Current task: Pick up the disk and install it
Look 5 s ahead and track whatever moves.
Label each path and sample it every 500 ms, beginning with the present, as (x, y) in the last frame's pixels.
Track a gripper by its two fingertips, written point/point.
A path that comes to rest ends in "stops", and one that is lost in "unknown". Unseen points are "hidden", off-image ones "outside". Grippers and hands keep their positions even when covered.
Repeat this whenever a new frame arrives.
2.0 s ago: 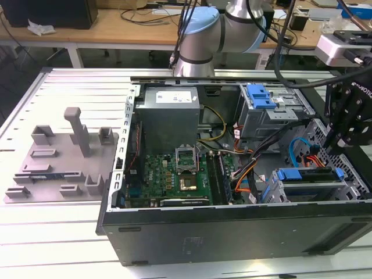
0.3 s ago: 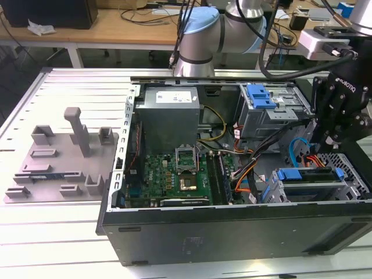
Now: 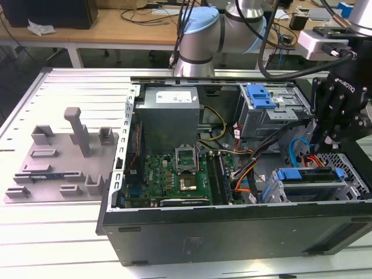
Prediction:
gripper: (318, 140)/(323, 147) (317, 141)/(322, 148) (316, 141)/(322, 149) (316, 141)/(322, 149) (319, 145)/(321, 147) (320, 146)/(322, 148) (319, 145)/(321, 147) (322, 152)/(324, 155) stops

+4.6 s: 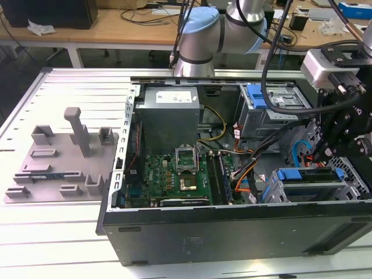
gripper: (322, 151)/(323, 154) (322, 152)/(324, 155) (321, 153)/(323, 156) (321, 154)/(323, 156) (322, 154)/(323, 157) (321, 155)/(323, 158) (320, 156)/(322, 158) stops

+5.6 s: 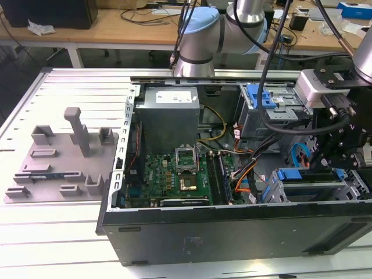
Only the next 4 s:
gripper: (319, 159)/(320, 162) (318, 159)/(320, 162) (318, 160)/(320, 163) (318, 160)/(319, 163) (317, 161)/(318, 164) (316, 161)/(318, 165) (319, 152)/(322, 159) (316, 143)/(316, 143) (315, 142)/(315, 143)

